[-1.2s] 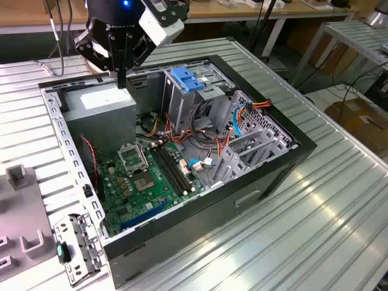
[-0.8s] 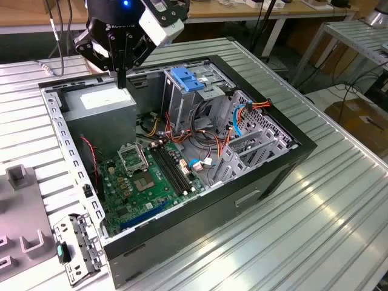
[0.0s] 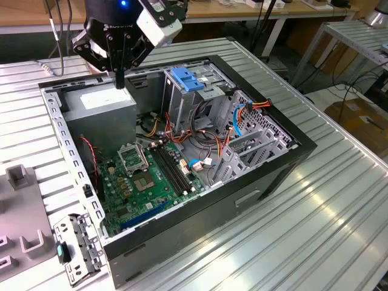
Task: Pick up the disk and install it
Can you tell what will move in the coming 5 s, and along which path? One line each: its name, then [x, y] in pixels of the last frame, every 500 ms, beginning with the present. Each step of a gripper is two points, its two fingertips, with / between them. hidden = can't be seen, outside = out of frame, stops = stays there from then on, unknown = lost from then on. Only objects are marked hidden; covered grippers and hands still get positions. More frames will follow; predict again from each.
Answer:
gripper: [122, 87]/[121, 87] [121, 87]/[120, 87] [119, 88]/[119, 88] [117, 88]/[116, 88] [115, 89]/[115, 89] [113, 89]/[113, 89] [112, 89]/[112, 89] [110, 90]/[110, 90] [108, 90]/[108, 90] stops

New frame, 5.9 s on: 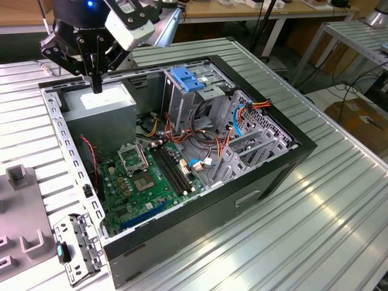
gripper: [99, 92]/[99, 92] [89, 94]/[89, 94] [75, 97]/[75, 97] [65, 99]/[64, 99] [57, 100]/[57, 100] [51, 102]/[50, 102] [46, 103]/[46, 103] [41, 104]/[41, 104] [35, 106]/[35, 106] [29, 107]/[29, 107] [21, 109]/[21, 109]

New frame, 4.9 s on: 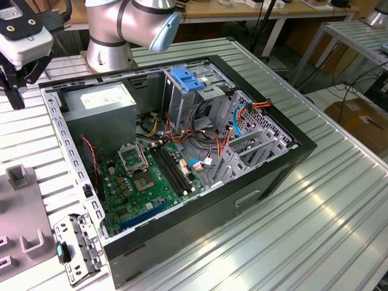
gripper: [22, 109]/[22, 109] [14, 111]/[14, 111] outside outside outside outside outside outside outside stops

